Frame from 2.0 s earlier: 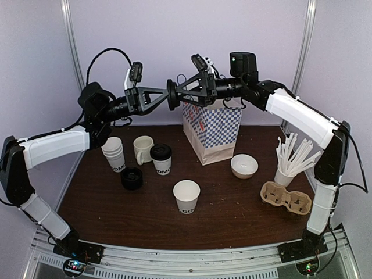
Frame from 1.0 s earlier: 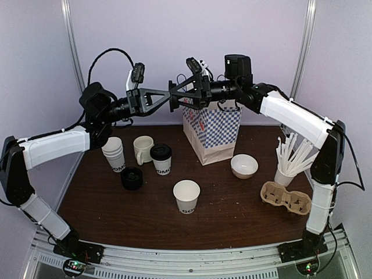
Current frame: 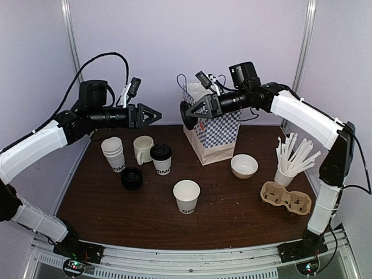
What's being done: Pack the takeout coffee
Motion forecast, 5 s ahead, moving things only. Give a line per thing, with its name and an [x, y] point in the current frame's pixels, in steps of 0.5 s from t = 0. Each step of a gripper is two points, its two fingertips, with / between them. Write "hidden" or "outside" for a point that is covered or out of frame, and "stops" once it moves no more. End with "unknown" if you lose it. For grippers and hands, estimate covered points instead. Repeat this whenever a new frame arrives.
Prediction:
black coffee lid: [188, 115] [210, 140] [207, 162] [201, 179] [197, 185] [193, 190] stops
robot's left gripper: [153, 117]/[161, 117] [155, 175]/[163, 178] [165, 190]/[173, 194] [173, 197]/[180, 201] [174, 199]/[181, 203] [161, 199]/[171, 202] [155, 197]/[166, 199] [154, 199]/[165, 201] [152, 196]/[164, 198] [162, 172]/[174, 175] [182, 179]/[191, 180]
robot's right gripper: [186, 114]/[192, 114] [213, 146]/[218, 134] [206, 171]/[207, 156] [203, 186]/[202, 169] [199, 196]/[196, 179] [194, 196]/[191, 179] [194, 198]/[192, 181] [194, 201]/[191, 183] [195, 201]/[192, 179] [202, 183]/[203, 160] [212, 192]/[218, 184]

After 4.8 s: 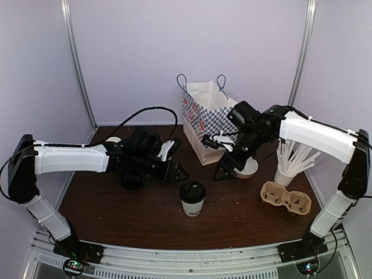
black coffee lid: [192, 192] [192, 192] [192, 192] [191, 193] [191, 193] [191, 190] [190, 189] [190, 189] [190, 189] [190, 188] [190, 185]
white paper coffee cup: [192, 200] [192, 200] [192, 200] [191, 200] [191, 200] [190, 196] [190, 196] [190, 196] [190, 196] [190, 195] [190, 192]
robot's left gripper: [179, 175]/[189, 177] [184, 185]/[192, 186] [186, 186]/[193, 187] [186, 187]/[193, 187] [186, 186]/[192, 187] [183, 182]/[191, 185] [179, 179]/[188, 182] [182, 182]/[188, 183] [183, 182]/[188, 182] [182, 182]/[187, 182] [177, 179]/[187, 181]
robot's right gripper: [214, 180]/[221, 169] [204, 193]/[210, 190] [203, 194]/[206, 194] [203, 196]/[206, 197] [203, 194]/[207, 194] [204, 181]/[211, 177] [205, 186]/[211, 183] [202, 192]/[208, 190] [199, 198]/[206, 197] [201, 198]/[208, 196] [201, 188]/[210, 184]

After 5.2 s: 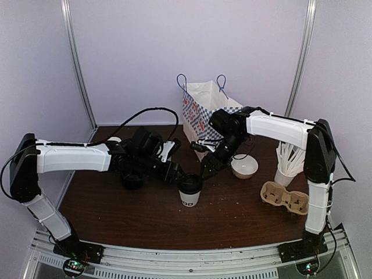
robot's left gripper: [175, 174]/[186, 178] [175, 163]/[187, 173] [177, 165]/[188, 182] [187, 170]/[194, 187] [188, 170]/[195, 187] [188, 169]/[195, 187] [187, 170]/[195, 187] [188, 169]/[196, 187] [187, 171]/[195, 189] stops
robot's right gripper: [201, 181]/[209, 176] [211, 168]/[217, 159] [231, 163]/[233, 151] [237, 159]/[240, 147] stops

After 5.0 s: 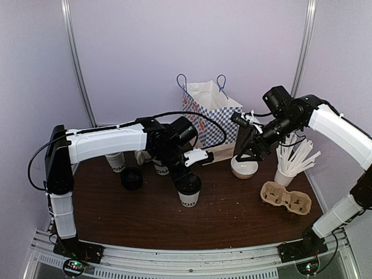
black coffee lid: [189, 184] [180, 182] [156, 181] [115, 179] [100, 172] stops
white paper coffee cup: [189, 191] [180, 189] [156, 188] [117, 187] [103, 180] stops
blue checkered paper bag: [210, 123] [210, 123] [210, 123] [210, 123] [210, 123] [210, 123] [210, 123] [210, 123] [210, 125] [216, 126] [223, 129]
robot's left gripper: [187, 174]/[193, 190] [187, 175]/[192, 190] [152, 169]/[161, 184] [107, 171]/[122, 181] [92, 168]/[108, 171] [94, 169]/[112, 172] [89, 165]/[110, 169] [88, 163]/[109, 167] [89, 165]/[111, 167] [89, 166]/[110, 169] [91, 162]/[111, 165]
robot's right gripper: [237, 160]/[240, 149] [237, 160]/[240, 149] [236, 161]/[238, 151] [235, 160]/[237, 150] [235, 160]/[238, 150] [236, 160]/[239, 150] [228, 124]/[234, 113] [203, 111]/[212, 102] [197, 118]/[201, 114] [200, 112]/[200, 112] [218, 94]/[218, 94]

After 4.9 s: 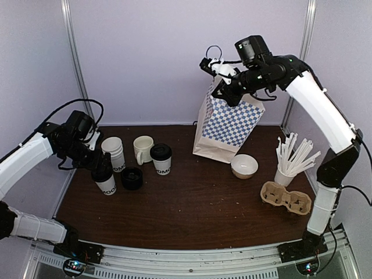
blue checkered paper bag: [226, 120] [215, 154] [193, 182] [183, 173] stops
robot's left gripper: [90, 165]/[111, 168] [91, 151]/[112, 154] [92, 145]/[113, 149] [111, 124]/[126, 129] [158, 99]/[168, 111] [179, 121]/[185, 136] [175, 116]/[182, 134] [170, 113]/[175, 135] [178, 129]/[180, 140] [176, 136]/[177, 141] [177, 138]/[177, 139]
robot's right gripper: [214, 95]/[214, 95] [220, 124]/[220, 124] [226, 173]/[226, 173] [226, 181]/[218, 168] [261, 156]/[258, 140] [272, 190]/[272, 179] [275, 196]/[276, 185] [277, 196]/[279, 186] [283, 197]/[285, 188] [288, 201]/[292, 192] [286, 201]/[289, 192]

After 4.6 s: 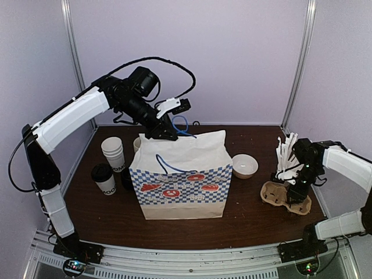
blue checkered paper bag: [181, 175] [181, 175] [181, 175] [181, 175] [181, 175] [180, 175] [180, 175] [181, 175] [181, 175] [183, 178] [189, 181]
brown cardboard cup carrier: [286, 198] [285, 199] [285, 199] [284, 199] [284, 198] [284, 198] [284, 198] [281, 197] [272, 180] [251, 140] [212, 126]
robot's left gripper: [176, 137]/[177, 140] [177, 139]/[177, 139] [177, 139]/[177, 139] [177, 139]/[177, 140] [177, 139]/[177, 140] [177, 139]/[177, 140] [176, 140]/[176, 141] [176, 140]/[176, 141] [176, 140]/[176, 140] [177, 139]/[177, 139] [193, 143]/[193, 143]
robot's right gripper: [288, 203]/[292, 193] [285, 200]/[288, 192] [283, 201]/[286, 193] [282, 202]/[285, 194] [282, 200]/[285, 192] [282, 201]/[286, 193] [282, 202]/[286, 195] [281, 201]/[284, 196] [271, 189]/[272, 182] [259, 139]/[259, 132] [215, 131]/[212, 122]

